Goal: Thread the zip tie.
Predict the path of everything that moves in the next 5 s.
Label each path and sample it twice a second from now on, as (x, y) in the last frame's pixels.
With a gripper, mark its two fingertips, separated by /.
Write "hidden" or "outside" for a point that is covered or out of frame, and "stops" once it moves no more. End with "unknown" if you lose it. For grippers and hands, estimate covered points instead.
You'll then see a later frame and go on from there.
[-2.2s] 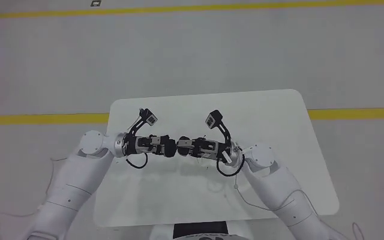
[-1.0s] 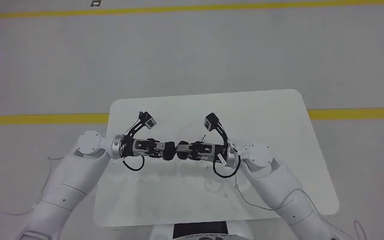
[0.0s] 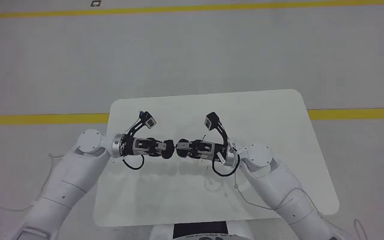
robot's right gripper: (175, 147)/(175, 147) (175, 148)/(175, 148) (175, 149)/(175, 149) (176, 146)/(176, 148) (182, 142)/(181, 154) (177, 149)/(177, 150) stops

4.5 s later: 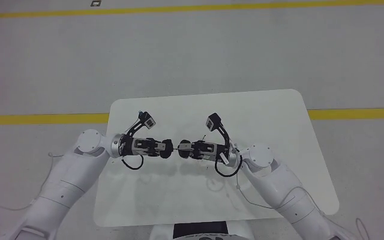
black zip tie: (175, 149) (175, 149) (175, 149) (175, 149) (175, 149) (175, 149) (175, 149) (175, 149) (174, 148) (170, 146) (159, 144)
robot's left gripper: (172, 149)/(172, 149) (172, 149)/(172, 149) (173, 150)/(173, 149) (174, 151)/(172, 149) (173, 150)/(173, 149) (174, 150)/(173, 149) (174, 150)/(174, 149) (174, 150)/(174, 149) (172, 149)/(172, 148) (171, 146)/(171, 146) (159, 144)/(159, 144)
robot's right gripper: (177, 147)/(177, 148) (177, 148)/(176, 150) (176, 149)/(176, 149) (176, 149)/(176, 149) (175, 149)/(175, 150) (175, 149)/(175, 149) (175, 149)/(175, 149) (175, 149)/(175, 149) (186, 138)/(184, 150) stops

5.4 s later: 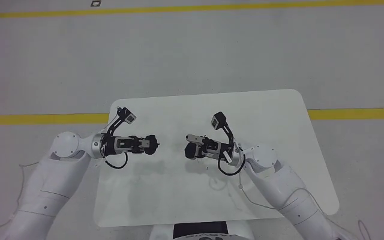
robot's right gripper: (188, 137)/(186, 152) (188, 137)/(186, 152) (176, 141)/(188, 154) (173, 146)/(193, 154) (180, 143)/(205, 146) (182, 148)/(211, 148) (182, 149)/(211, 150) (178, 148)/(205, 150) (188, 146)/(202, 148) (193, 146)/(200, 147) (197, 146)/(200, 147)

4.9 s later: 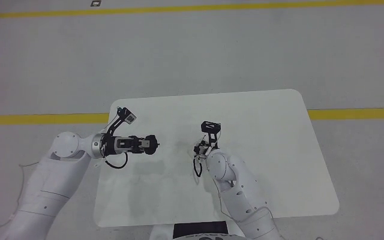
black zip tie: (199, 145) (199, 145) (199, 145) (199, 144) (199, 143) (199, 142) (197, 136) (190, 128) (179, 127) (175, 129) (175, 129)
robot's left gripper: (157, 145)/(157, 145) (157, 145)/(157, 145) (157, 145)/(157, 145) (157, 145)/(157, 145) (157, 145)/(157, 145) (157, 145)/(157, 145) (157, 145)/(157, 145) (157, 145)/(157, 145) (157, 145)/(157, 145) (157, 145)/(157, 145) (162, 138)/(161, 138)
robot's right gripper: (196, 146)/(200, 147) (197, 146)/(201, 147) (196, 146)/(202, 147) (196, 146)/(201, 147) (200, 145)/(200, 145) (198, 143)/(199, 143) (196, 141)/(196, 141) (185, 129)/(185, 129) (175, 130)/(176, 129) (172, 131)/(172, 131) (172, 131)/(172, 131)

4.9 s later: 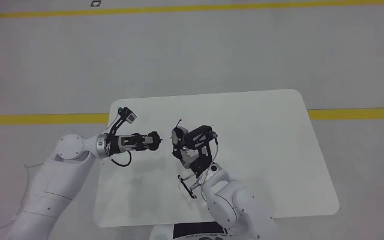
black zip tie: (160, 140) (165, 134) stops
robot's left gripper: (160, 141)/(160, 141) (165, 134)/(165, 134) stops

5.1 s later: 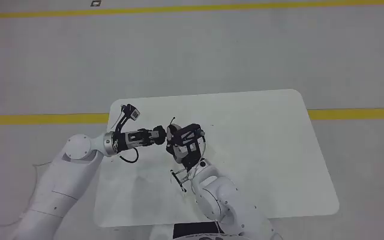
black zip tie: (165, 134) (165, 134) (165, 134) (165, 134) (165, 134) (165, 134) hidden hidden (155, 123) (152, 119) (149, 115)
black zip tie: (169, 127) (169, 127) (170, 128) (170, 129) (170, 130) (168, 130) (166, 128) (160, 124) (155, 120) (152, 114) (148, 109)
robot's left gripper: (165, 134)/(165, 134) (165, 134)/(165, 134) (165, 134)/(165, 134) (165, 134)/(165, 134) (165, 134)/(165, 134) (165, 134)/(165, 134) (165, 134)/(165, 134) (165, 134)/(165, 134) (150, 124)/(150, 124) (148, 119)/(148, 119) (148, 115)/(147, 115)
robot's right gripper: (167, 128)/(167, 128) (167, 129)/(168, 129) (168, 129)/(169, 129) (163, 129)/(176, 124) (168, 127)/(168, 127) (165, 128)/(166, 127) (158, 131)/(182, 121) (155, 139)/(194, 120) (162, 130)/(206, 104) (164, 123)/(204, 94) (160, 132)/(191, 97)

